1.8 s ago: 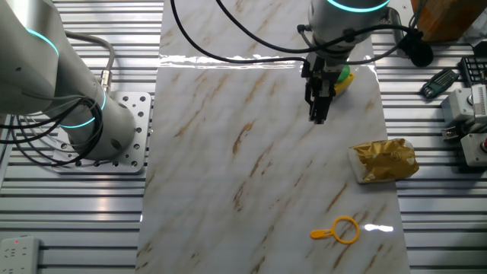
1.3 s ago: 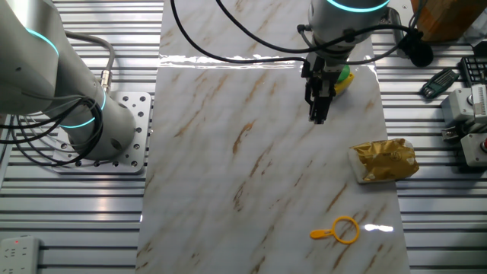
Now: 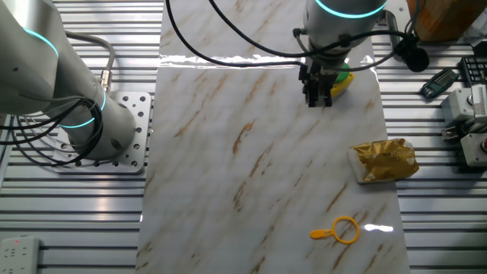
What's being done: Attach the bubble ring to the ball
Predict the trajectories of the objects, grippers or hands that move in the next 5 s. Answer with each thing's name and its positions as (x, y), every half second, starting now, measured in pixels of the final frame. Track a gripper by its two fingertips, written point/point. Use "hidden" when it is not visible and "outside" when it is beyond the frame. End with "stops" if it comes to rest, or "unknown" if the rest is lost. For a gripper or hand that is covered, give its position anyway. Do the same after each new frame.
gripper: (309, 99)/(310, 104) (311, 101)/(311, 101) (309, 102)/(309, 102) (310, 103)/(310, 103) (311, 141)/(311, 141) (326, 185)/(326, 185) (337, 204)/(337, 204) (329, 220)/(329, 220) (325, 225)/(325, 225) stops

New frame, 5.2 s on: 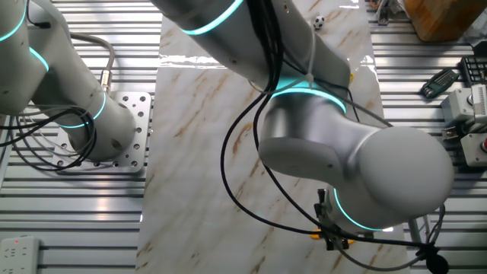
gripper: (323, 226)/(323, 226) (323, 226)/(323, 226) (324, 226)/(324, 226) (323, 227)/(323, 227) (324, 229)/(324, 229) (327, 234)/(327, 234) stops

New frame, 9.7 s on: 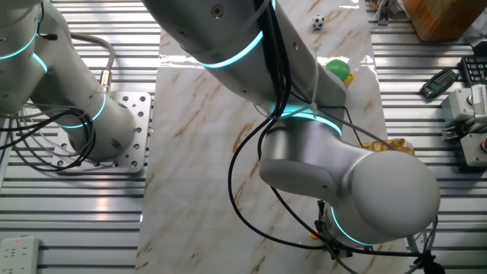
orange bubble ring: (336, 231) (336, 231) (336, 231) (337, 226) (337, 221) (342, 215) (351, 205) (364, 185) (364, 139) (357, 114) (349, 83)
gripper: (324, 231)/(327, 239) (325, 232)/(326, 238) (325, 233)/(326, 237) (325, 229)/(326, 234) (325, 222)/(326, 226) (332, 213)/(333, 218) (333, 213)/(334, 217) (350, 182)/(352, 187) (351, 138)/(352, 142) (346, 104)/(346, 108) (335, 80)/(335, 84)

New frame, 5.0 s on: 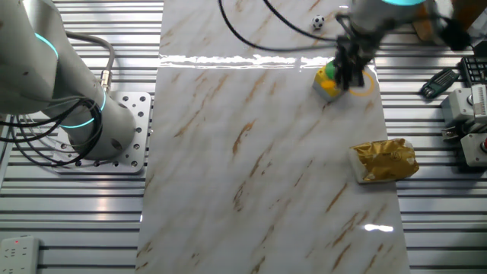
orange bubble ring: (349, 83) (346, 58) (343, 42) (343, 41) (343, 40) (343, 39) (344, 38) (343, 38) (342, 37) (344, 34) (345, 21)
gripper: (335, 80)/(335, 84) (332, 54)/(332, 57) (332, 41)/(332, 45) (332, 41)/(332, 44) (332, 41)/(332, 44) (331, 40)/(332, 44) (331, 41)/(332, 44) (331, 41)/(332, 45) (332, 41)/(334, 44) (331, 39)/(332, 43) (334, 23)/(335, 27)

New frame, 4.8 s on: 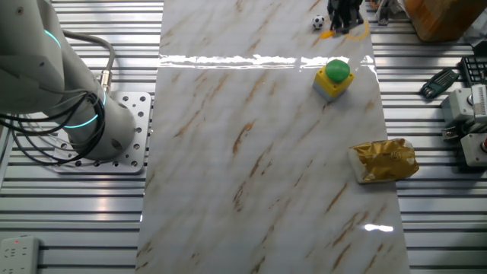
orange bubble ring: (345, 30) (343, 7) hidden hidden hidden hidden (314, 0) (307, 0) stops
gripper: (333, 31)/(334, 34) (329, 7)/(330, 10) outside outside outside outside outside outside/(296, 2) stops

